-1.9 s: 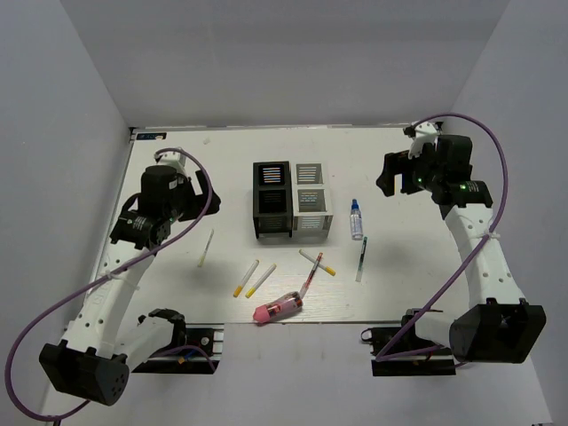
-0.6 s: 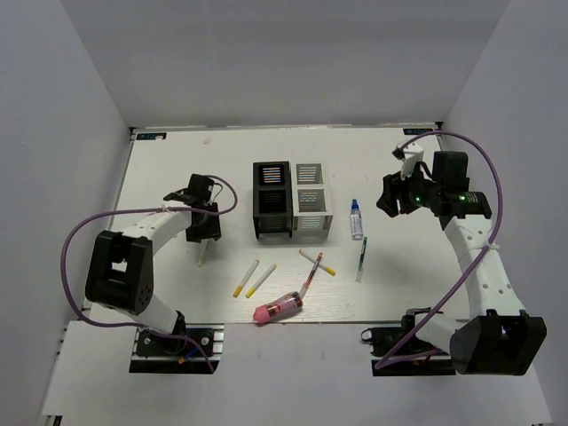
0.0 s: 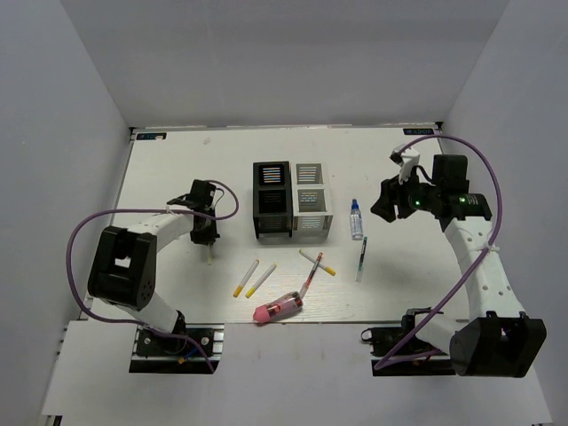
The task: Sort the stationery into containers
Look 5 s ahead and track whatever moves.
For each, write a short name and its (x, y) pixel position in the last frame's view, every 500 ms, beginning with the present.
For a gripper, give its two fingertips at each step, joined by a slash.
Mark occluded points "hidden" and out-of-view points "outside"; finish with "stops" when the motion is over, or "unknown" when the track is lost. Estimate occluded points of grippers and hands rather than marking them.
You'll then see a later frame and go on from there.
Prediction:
white marker with pale yellow cap: (209, 246) (207, 196) (237, 143) (265, 148) (274, 157) (276, 172) (277, 178) stops
robot's left gripper: (209, 242)/(209, 242) (208, 190)/(208, 190) (237, 138)/(237, 138) (270, 144)/(270, 144) (274, 149)/(274, 149) (265, 160)/(283, 163) (252, 146)/(264, 148) (219, 229)/(237, 230) (220, 251)/(238, 250) stops
robot's right gripper: (371, 209)/(384, 201) (365, 227)/(365, 227) (361, 247)/(362, 245) (361, 244)/(362, 242) (361, 245)/(362, 242) (360, 247)/(363, 240) (355, 249)/(357, 245) (334, 255)/(337, 247) (315, 263)/(321, 251) (308, 260)/(316, 249) (303, 260)/(308, 253)

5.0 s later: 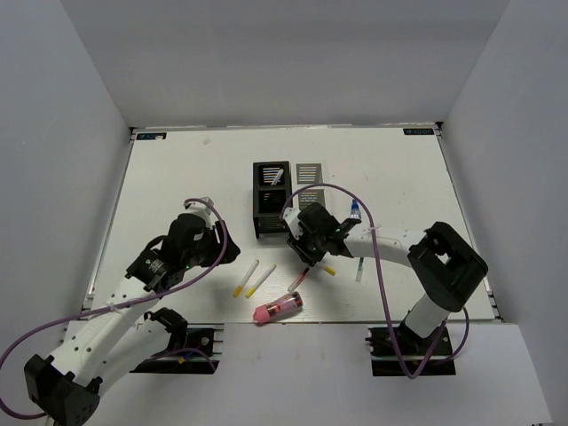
white marker with yellow cap: (317, 263) (318, 270) (290, 238) (266, 186) (261, 161) (264, 171) (266, 180) (266, 180) (266, 180) hidden hidden
white marker with amber cap: (246, 278) (246, 278) (246, 278) (246, 278) (246, 278) (246, 278) (246, 278) (249, 277) (248, 277) (274, 198) hidden
red pen: (304, 273) (302, 278) (302, 288) stops
robot's left gripper: (220, 251)/(238, 249) (220, 251)/(238, 249) (224, 257)/(241, 255) (227, 259)/(243, 258) (229, 258)/(244, 258) (234, 260)/(249, 260) (240, 266)/(254, 267) (251, 264)/(255, 265) (249, 268)/(251, 268) (274, 181)/(276, 181) (273, 142)/(275, 142)
robot's right gripper: (303, 260)/(308, 253) (306, 263)/(306, 262) (279, 237)/(279, 236) (244, 167)/(245, 165) (251, 154)/(252, 152) (259, 157)/(260, 155) (264, 158)/(268, 148) (302, 181)/(307, 170) (319, 221)/(323, 210) (325, 246)/(325, 244) (325, 251)/(326, 248)

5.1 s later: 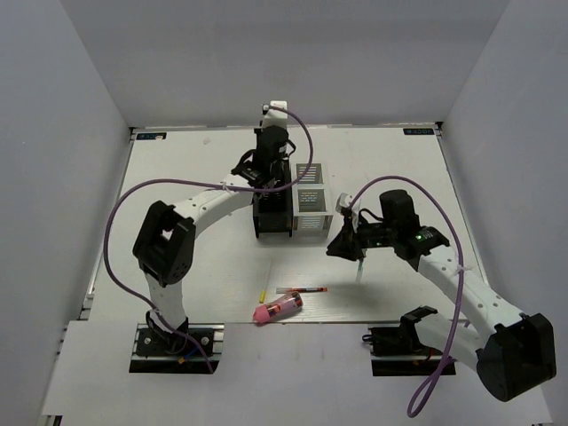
white marker with yellow cap: (265, 281) (265, 281) (265, 281) (265, 281) hidden hidden hidden (253, 260) (256, 205) (260, 166) (264, 167)
robot's left gripper: (270, 135)/(272, 135) (267, 151)/(276, 152) (252, 147)/(280, 147) (208, 215)/(235, 210) (198, 253)/(223, 242) (185, 264)/(211, 251) (181, 269)/(207, 254) (180, 265)/(205, 251) (183, 256)/(208, 242) (189, 254)/(214, 240) (198, 252)/(223, 239)
robot's right gripper: (326, 252)/(327, 248) (324, 260)/(327, 245) (311, 252)/(315, 239) (288, 262)/(282, 243) (276, 287)/(261, 275) (271, 293)/(258, 285) (264, 289)/(264, 289) (241, 263)/(241, 263) (246, 202)/(246, 202) (256, 156)/(256, 156) (260, 161)/(260, 161)

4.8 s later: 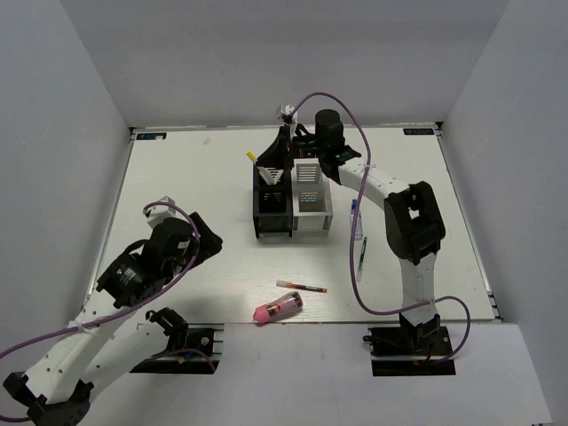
white marker with yellow cap: (261, 167) (269, 166) (270, 170) (269, 174) stops
clear bottle with blue cap: (356, 220) (356, 220) (356, 220) (356, 220) (356, 220) (356, 220) (356, 219) (354, 172) (315, 154) (305, 153) (310, 167)
robot's left gripper: (194, 253)/(219, 239) (205, 252)/(230, 241) (233, 248)/(258, 250) (253, 261)/(265, 266) (254, 261)/(273, 264) (249, 264)/(269, 265) (246, 267)/(267, 268) (245, 271)/(265, 273) (246, 279)/(267, 275) (249, 279)/(270, 273) (250, 278)/(271, 273)
robot's right gripper: (256, 161)/(256, 161) (267, 161)/(267, 161) (270, 165)/(272, 156) (331, 147)/(339, 142) (358, 206)/(370, 203) (354, 222)/(369, 221) (350, 222)/(361, 220) (349, 189)/(357, 187) (310, 155)/(314, 150) (300, 158)/(303, 152) (298, 168)/(303, 156)

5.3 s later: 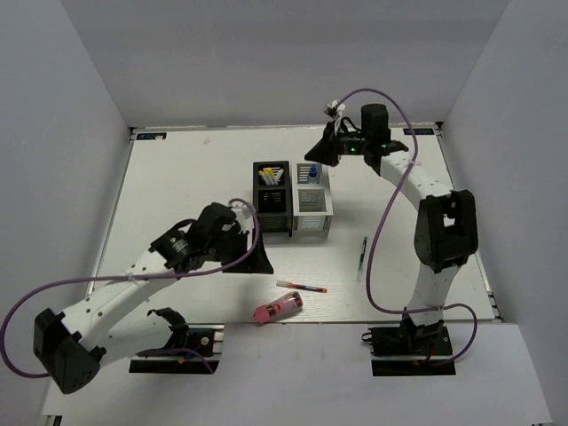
pink-capped tube: (278, 308) (278, 308) (277, 308) (275, 309) hidden hidden hidden hidden (273, 205) stops
robot's left gripper: (253, 270)/(272, 271) (261, 288)/(279, 296) (280, 297)/(296, 311) (279, 297)/(293, 309) (295, 229)/(313, 240) (272, 173)/(290, 176) (264, 175)/(282, 176) (266, 167)/(296, 168) (228, 199)/(257, 197) (224, 256)/(250, 252) (222, 261)/(249, 257)
robot's right gripper: (305, 156)/(305, 156) (343, 203)/(357, 189) (355, 218)/(371, 207) (357, 220)/(372, 210) (361, 223)/(361, 223) (360, 235)/(360, 235) (359, 241)/(360, 240) (358, 245)/(374, 233) (372, 238)/(382, 237) (365, 245)/(376, 244) (359, 245)/(371, 244)

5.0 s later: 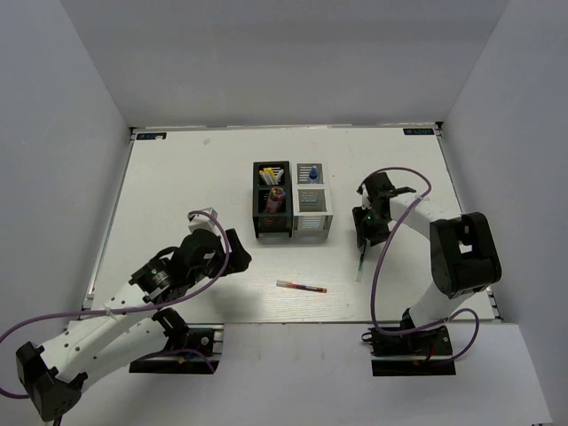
green pen: (362, 259) (366, 248) (351, 200) (317, 178) (307, 188) (307, 204) stops
red pen: (302, 287) (302, 287) (302, 287) (302, 287) (302, 287) (302, 287) (302, 287) (302, 287) (302, 287) (298, 282) (288, 264)
robot's left gripper: (222, 261)/(249, 257) (224, 261)/(250, 256) (239, 264)/(264, 261) (250, 271)/(273, 262) (253, 271)/(276, 260) (258, 268)/(272, 262) (230, 269)/(251, 261) (212, 277)/(234, 267) (198, 285)/(220, 273) stops
robot's right gripper: (359, 245)/(371, 244) (363, 247)/(363, 247) (347, 165)/(347, 165) (305, 162)/(305, 162) (298, 177)/(302, 168) (309, 211)/(309, 207) (308, 287)/(305, 267) (289, 289)/(288, 270) (283, 291)/(283, 279) (285, 295)/(285, 293) (265, 242)/(265, 239)

